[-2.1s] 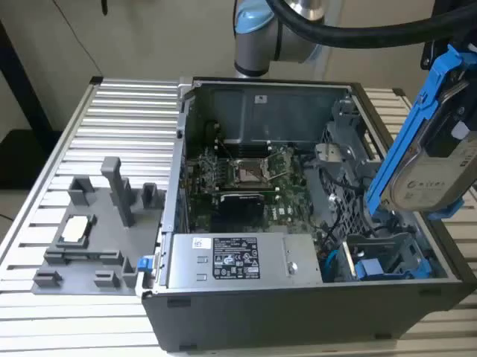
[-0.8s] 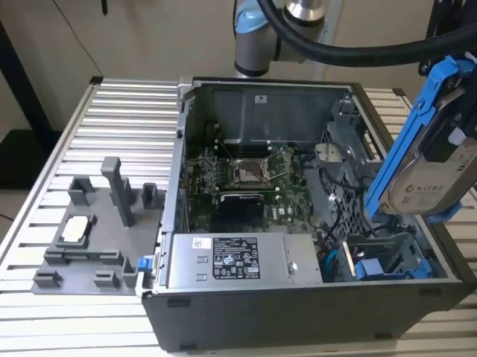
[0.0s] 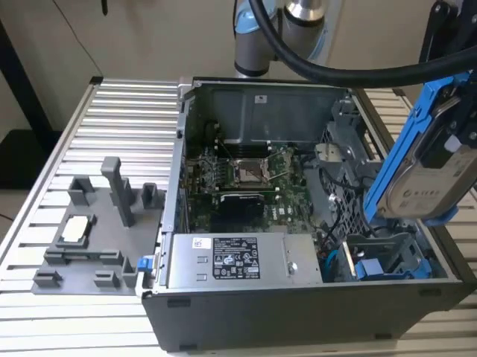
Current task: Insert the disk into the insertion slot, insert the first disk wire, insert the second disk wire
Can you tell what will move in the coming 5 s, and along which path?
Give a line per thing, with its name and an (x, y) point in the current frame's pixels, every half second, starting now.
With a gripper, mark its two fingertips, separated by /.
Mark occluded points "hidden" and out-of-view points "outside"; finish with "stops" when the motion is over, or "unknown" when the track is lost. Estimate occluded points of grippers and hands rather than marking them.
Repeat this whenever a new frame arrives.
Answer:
hard disk in blue caddy: (432, 155) (429, 159) (426, 164) (423, 169) (421, 173) (419, 178) (416, 183) (413, 188) (410, 193) (408, 197) (407, 199)
black two-finger gripper: (426, 152)/(431, 166) (424, 156)/(429, 170) (422, 160)/(426, 174) (420, 164)/(424, 178) (417, 169)/(421, 183) (414, 174)/(418, 188) (412, 178)/(416, 192) (408, 184)/(412, 198) (405, 188)/(409, 202) (404, 192)/(407, 206) (402, 194)/(406, 208)

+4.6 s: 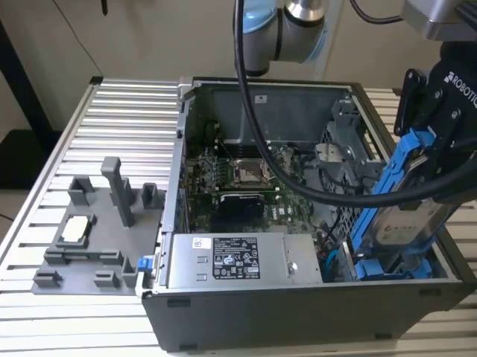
hard disk in blue caddy: (408, 198) (407, 200) (406, 202) (404, 204) (403, 206) (403, 207) (402, 209) (401, 210) (400, 211) stops
black two-finger gripper: (403, 193)/(407, 207) (402, 194)/(406, 209) (401, 196)/(404, 210) (400, 198)/(403, 212) (399, 200)/(402, 214) (397, 201)/(400, 215) (397, 203)/(400, 217) (396, 204)/(399, 218) (394, 204)/(397, 219) stops

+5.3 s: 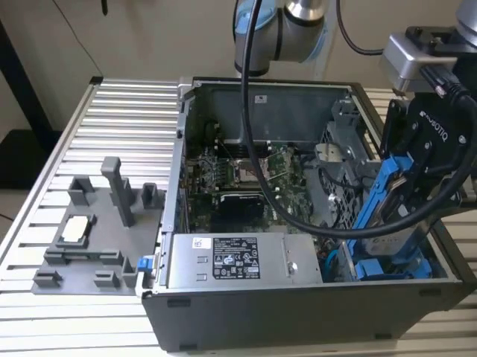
hard disk in blue caddy: (397, 213) (392, 225) (388, 237) (383, 249) (381, 254) stops
black two-finger gripper: (390, 206)/(393, 220) (389, 198)/(394, 215) (388, 190)/(395, 210) (387, 182)/(397, 205) (390, 179)/(400, 202) (397, 176)/(405, 199) (401, 176)/(414, 200) (402, 176)/(416, 201) (400, 176)/(414, 201) (399, 177)/(412, 201) (398, 177)/(410, 201)

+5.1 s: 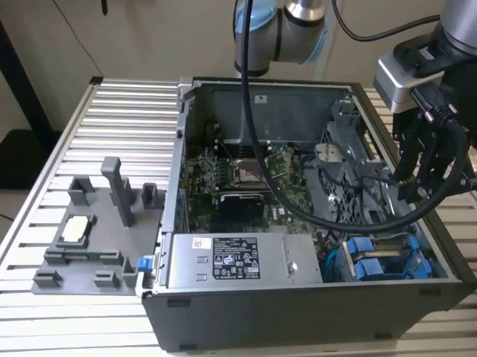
black disk wire: (371, 187) (372, 188) (373, 189) (374, 189) (374, 191) (374, 193) stops
black two-finger gripper: (397, 177)/(410, 201) (399, 181)/(409, 201) (400, 185)/(407, 201) (401, 190)/(406, 201) (400, 194)/(404, 204) (398, 198)/(402, 207) (397, 202)/(401, 210) (395, 206)/(399, 214) (393, 209)/(397, 216) stops

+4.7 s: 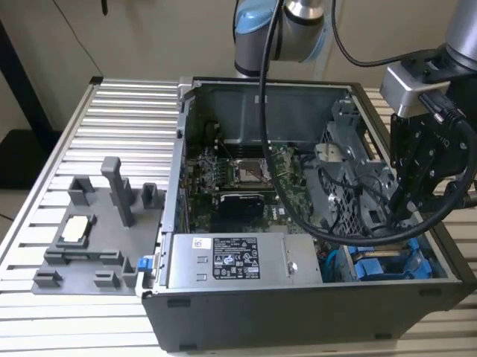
black two-finger gripper: (389, 209)/(394, 216) (394, 210)/(400, 217) (397, 211)/(402, 218) (397, 211)/(402, 219) (396, 213)/(401, 221) (395, 216)/(400, 223) (394, 219)/(399, 227) (392, 222)/(398, 230) (392, 226)/(397, 233) (391, 228)/(397, 236) (391, 230)/(397, 237)

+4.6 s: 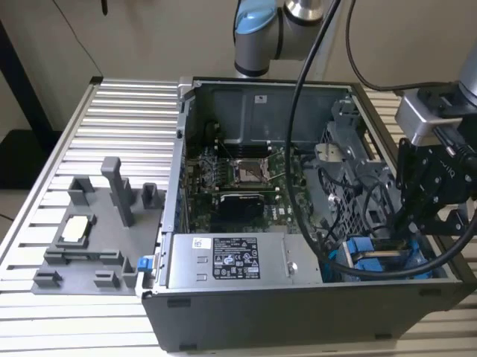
black two-finger gripper: (391, 229)/(397, 237) (391, 230)/(397, 237) (392, 230)/(397, 238) (392, 231)/(397, 238) (392, 232)/(397, 239) (392, 233)/(397, 240) (392, 234)/(397, 241) (392, 234)/(397, 241) (391, 233)/(397, 240) (397, 219)/(406, 233) (404, 208)/(414, 225)

